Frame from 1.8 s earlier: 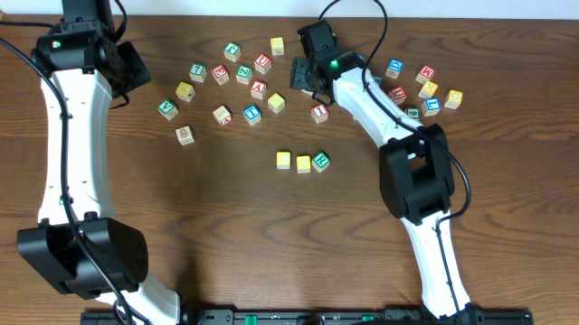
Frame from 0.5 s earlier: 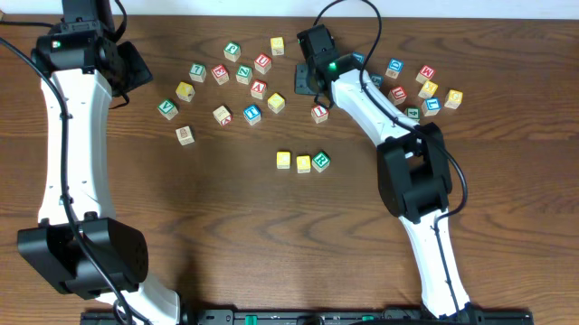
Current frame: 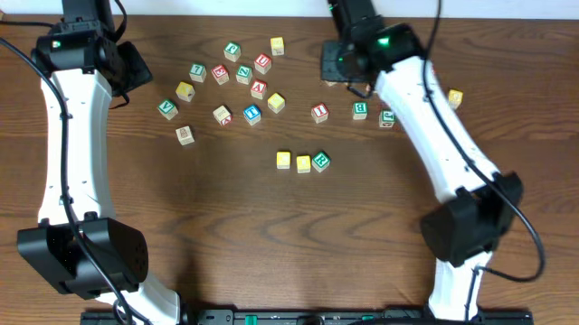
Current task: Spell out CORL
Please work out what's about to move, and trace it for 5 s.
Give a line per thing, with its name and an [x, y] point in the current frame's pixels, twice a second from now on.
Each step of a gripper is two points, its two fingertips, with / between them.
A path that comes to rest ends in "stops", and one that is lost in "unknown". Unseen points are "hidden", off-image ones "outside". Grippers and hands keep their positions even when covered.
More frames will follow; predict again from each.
blue L block: [330, 77] [356, 127] [346, 161] [343, 162] stops
robot's right gripper: [336, 69]/[345, 69] [351, 121]/[359, 121] [342, 155]/[350, 155] [338, 157]/[347, 157] [336, 156]/[348, 157] [334, 157]/[351, 158] [316, 146]/[334, 139] [312, 161]/[325, 151] [316, 164]/[328, 154] [319, 164]/[327, 156] [324, 162]/[328, 156]

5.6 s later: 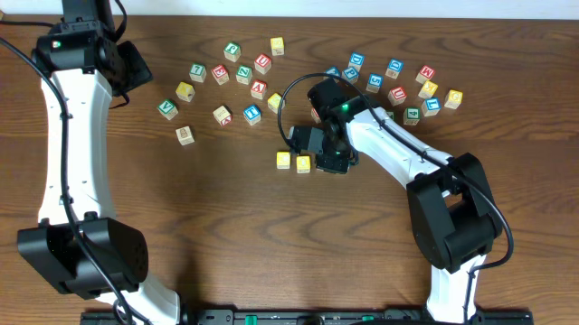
robot's left gripper: [109, 87]/[137, 74] [109, 87]/[137, 74] [109, 87]/[137, 74] [115, 87]/[142, 74] [150, 95]/[172, 88] [207, 103]/[218, 102] [259, 123]/[260, 123] [267, 134]/[269, 134] [266, 126]/[268, 126] [263, 115]/[265, 115] [267, 132]/[268, 132]
robot's right gripper: [325, 166]/[326, 158] [325, 169]/[325, 156] [322, 170]/[323, 146] [327, 136]/[343, 114] [354, 124]/[374, 123] [356, 125]/[372, 126] [370, 116]/[385, 119] [361, 113]/[400, 121] [364, 110]/[403, 119] [377, 106]/[415, 117] [377, 106]/[415, 117]

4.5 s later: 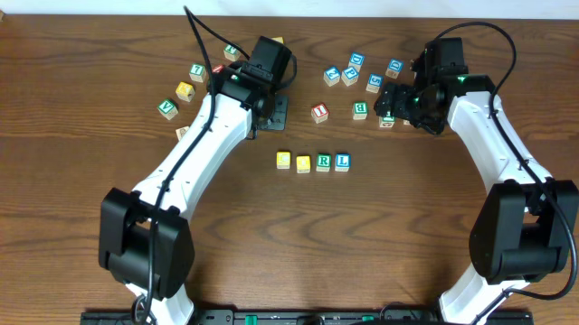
robot's left gripper: [263, 115]/[265, 115] [267, 132]/[268, 132] [278, 142]/[279, 143] [279, 147]/[280, 147] [278, 151]/[279, 151] [280, 151]/[282, 151] [263, 152]/[265, 152] [269, 157]/[270, 157] [275, 159]/[276, 159] [272, 159]/[273, 159] [277, 161]/[278, 161]

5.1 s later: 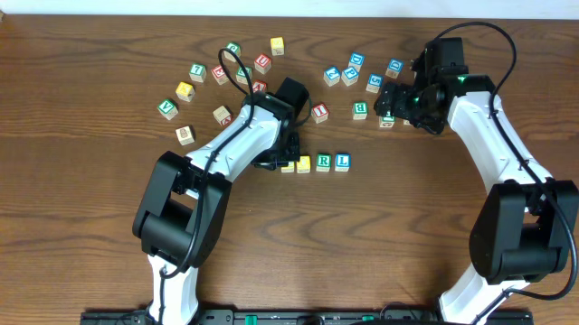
robot's left gripper: [278, 162]/[279, 162] [280, 162]/[282, 162] [283, 164]/[284, 164] [283, 164]/[284, 164] [283, 163]/[284, 163] [275, 157]/[276, 157] [243, 125]/[244, 125] [236, 123]/[237, 123] stops
robot's right gripper: [377, 106]/[415, 117] [375, 106]/[413, 117] [374, 106]/[413, 117] [374, 106]/[413, 117] [374, 106]/[412, 117] [372, 102]/[407, 111] [348, 112]/[348, 112] [320, 139]/[320, 139] [328, 145]/[328, 145] [330, 149]/[330, 149] [320, 153]/[320, 153]

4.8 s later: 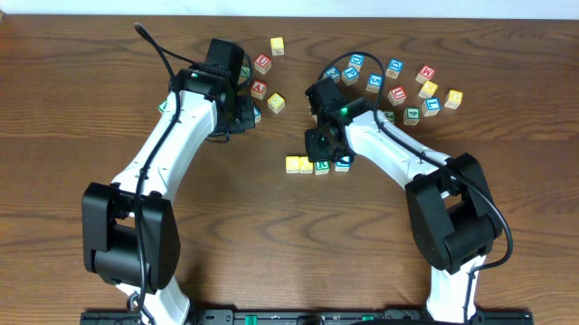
robot's right gripper: [320, 153]/[320, 153] [324, 149]/[324, 149] [329, 161]/[329, 161] [327, 175]/[327, 175] [324, 173]/[324, 173] [324, 175]/[324, 175] [332, 164]/[332, 164] [331, 154]/[331, 154] [330, 155]/[330, 155] [332, 158]/[332, 158] [331, 162]/[331, 162]

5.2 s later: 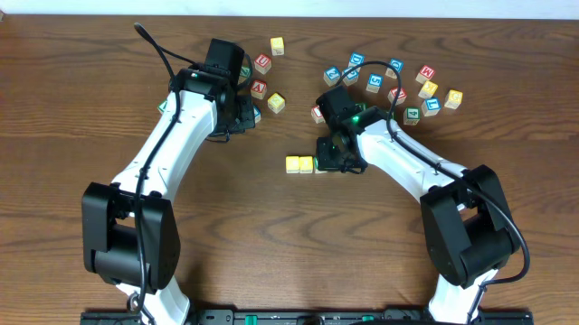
robot's right gripper: [332, 164]/[332, 164] [331, 166]/[331, 166] [331, 166]/[331, 166] [328, 166]/[328, 166] [330, 175]/[330, 175] [324, 178]/[324, 178] [321, 177]/[321, 177] [320, 175]/[320, 175] [331, 173]/[331, 173] [327, 152]/[327, 152] [323, 143]/[323, 143]

